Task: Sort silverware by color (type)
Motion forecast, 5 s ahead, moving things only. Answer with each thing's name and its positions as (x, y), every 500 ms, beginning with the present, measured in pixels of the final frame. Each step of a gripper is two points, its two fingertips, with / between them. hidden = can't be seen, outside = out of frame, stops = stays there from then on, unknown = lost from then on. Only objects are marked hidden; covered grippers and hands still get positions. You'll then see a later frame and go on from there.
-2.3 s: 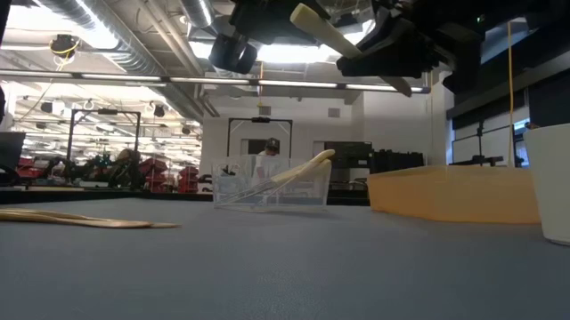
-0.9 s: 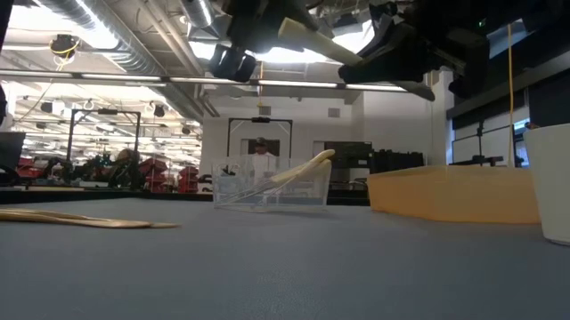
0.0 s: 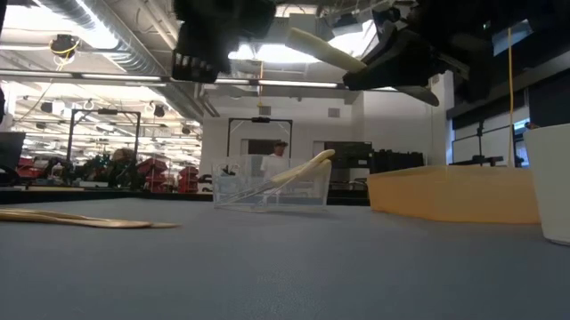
cream-handled knife: (362, 68) (351, 43) (359, 30) (374, 12) (386, 0) (388, 0) (388, 0) (388, 0) (386, 0) (374, 8) (330, 49)
robot's left gripper: (232, 69)/(238, 55) (240, 95)/(243, 90) (296, 61)/(300, 56) outside outside outside outside outside outside outside (320, 3)/(322, 1)
robot's right gripper: (347, 85)/(346, 84) (331, 54)/(331, 54) (326, 26)/(326, 26) outside outside outside outside outside outside outside outside

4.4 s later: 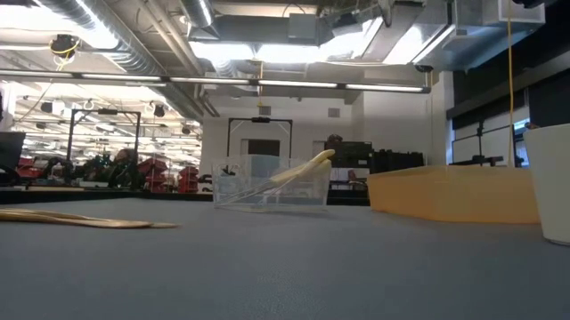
cream-handled knife: (383, 0) (339, 41) (295, 82) (269, 119) (269, 146) (266, 157) (264, 168) (258, 176) (247, 181) (238, 184) (237, 185)
clear plastic bin: (271, 184) (271, 184) (271, 184) (271, 184) (270, 184) (265, 184) (260, 183) stops
robot's left gripper: outside outside (295, 60)/(297, 59) (279, 85)/(280, 84) (286, 128)/(287, 127) (287, 146)/(289, 145) (290, 153)/(292, 152) (287, 154)/(294, 152) (289, 150)/(297, 147) (289, 101)/(297, 93) (226, 90)/(232, 79)
robot's right gripper: outside outside (385, 13)/(380, 24) (385, 15)/(380, 26) stops

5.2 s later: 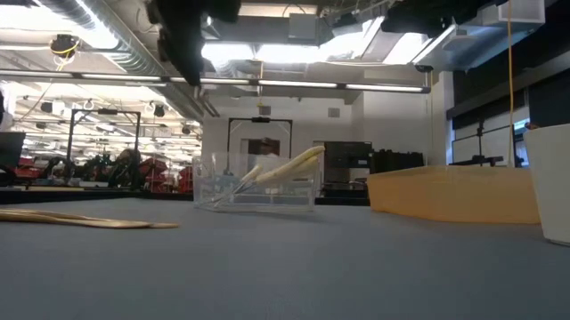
gold knife: (55, 220) (55, 220) (55, 220) (55, 220) (49, 221) (46, 222) (46, 222) (46, 222) (55, 219) (57, 213) (64, 184)
robot's left gripper: (199, 87)/(201, 75) (132, 92)/(127, 80) (6, 173)/outside outside (5, 212)/outside (10, 212)/outside (3, 219)/outside outside outside outside (30, 190)/(29, 190)

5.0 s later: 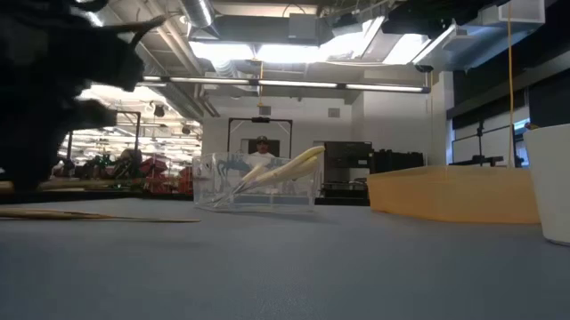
gold knife: (64, 184) (163, 127) (231, 94) (266, 76) (280, 64) (284, 54) (288, 45) stops
robot's left gripper: (30, 190)/(29, 190) (137, 133)/(137, 133) (237, 87)/(237, 86) (262, 88)/(263, 87) (292, 54)/(292, 53) (290, 45)/(291, 44) stops
robot's right gripper: (388, 19)/(382, 29) (391, 14)/(383, 26) outside/(369, 8) outside/(343, 2) outside (302, 33)/(290, 23) (302, 59)/(290, 44) (297, 56)/(291, 47) (297, 55)/(292, 49) (296, 54)/(293, 51) (296, 53)/(295, 53)

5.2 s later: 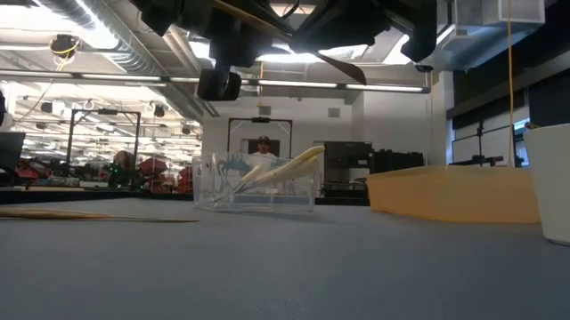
gold knife: (290, 40) (305, 52) hidden hidden (566, 16) (563, 76) (562, 132) (565, 141) (566, 143) stops
robot's left gripper: (290, 49)/(294, 38) (289, 59)/(296, 36) (288, 71)/(296, 49) (290, 79)/(297, 58) stops
robot's right gripper: (294, 48)/(293, 48) (311, 63)/(310, 63) (379, 37)/(378, 37) outside outside outside outside outside outside outside outside

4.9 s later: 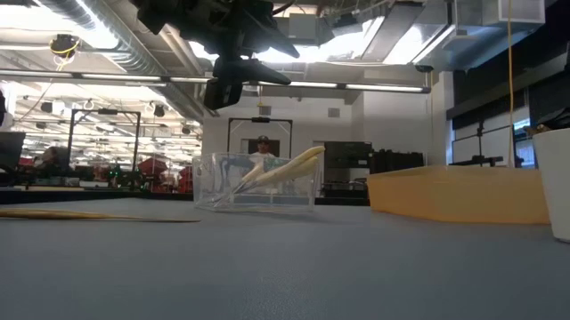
robot's left gripper: (290, 80)/(298, 61) (290, 80)/(298, 61) (290, 81)/(298, 61) (288, 82)/(295, 62) (224, 122)/(223, 108) (73, 166)/(60, 163) (50, 164)/(31, 161) (50, 164)/(32, 161) (38, 200)/(21, 201) (43, 217)/(27, 220) (37, 220)/(35, 220)
robot's right gripper: outside outside outside outside outside outside outside/(444, 10) (441, 29)/(424, 45) stops

